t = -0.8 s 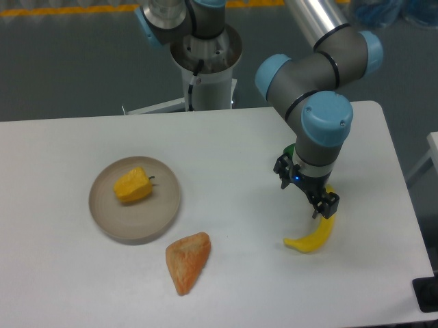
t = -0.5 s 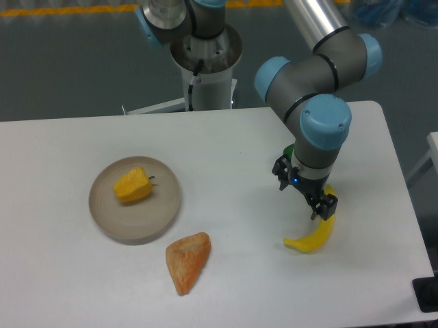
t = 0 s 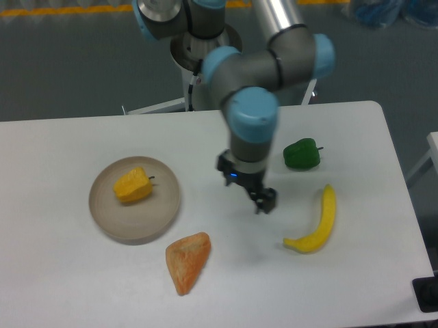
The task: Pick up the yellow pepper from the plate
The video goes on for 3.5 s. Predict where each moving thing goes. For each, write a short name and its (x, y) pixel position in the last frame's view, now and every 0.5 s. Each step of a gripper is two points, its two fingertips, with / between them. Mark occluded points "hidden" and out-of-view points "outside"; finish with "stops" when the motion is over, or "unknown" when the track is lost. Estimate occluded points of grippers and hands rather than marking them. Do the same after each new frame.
yellow bell pepper: (133, 186) (133, 186) (133, 186) (133, 186) (146, 191) (170, 197) (269, 191) (293, 197)
gripper: (259, 210)/(230, 185) (170, 191)/(147, 165) (146, 187)/(126, 161) (144, 193)/(124, 168) (135, 189)/(133, 186) (176, 197)/(172, 195) (271, 190)/(267, 188) (298, 199)/(294, 196)

